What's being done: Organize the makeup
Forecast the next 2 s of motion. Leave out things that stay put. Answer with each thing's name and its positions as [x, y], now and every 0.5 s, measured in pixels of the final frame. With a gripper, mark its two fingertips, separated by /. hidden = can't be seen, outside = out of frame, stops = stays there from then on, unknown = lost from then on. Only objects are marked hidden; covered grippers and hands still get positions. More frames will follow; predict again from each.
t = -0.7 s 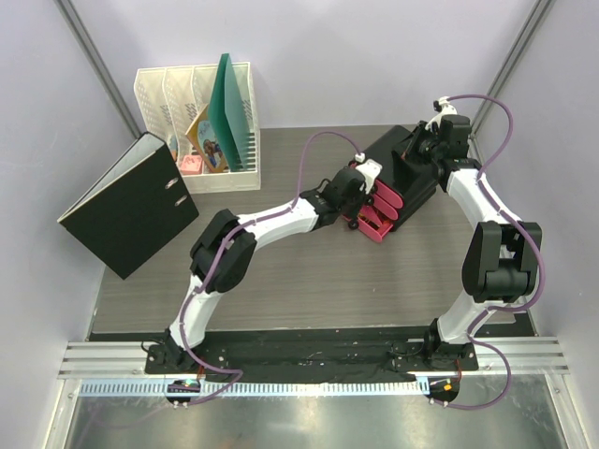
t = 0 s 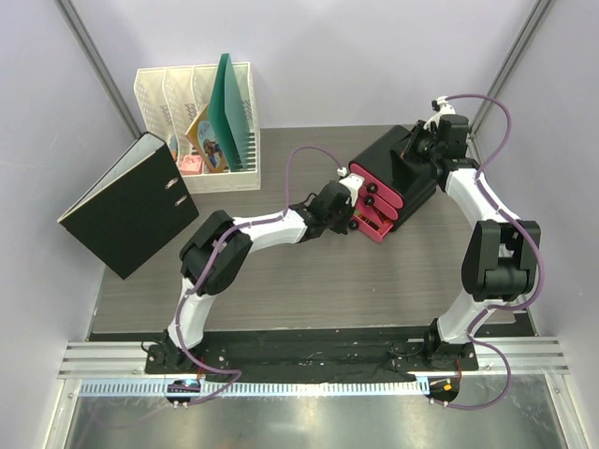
pink drawer with black knob: [374, 214] [382, 206] stops
left gripper: [349, 229]/[343, 226] [350, 215]/[346, 212] [344, 197]/[341, 193] [334, 178]/[331, 175] [309, 219]/[289, 214]
right gripper: [401, 154]/[406, 160] [401, 154]/[406, 160] [401, 154]/[406, 160] [401, 154]/[406, 160] [369, 195]/[388, 197]

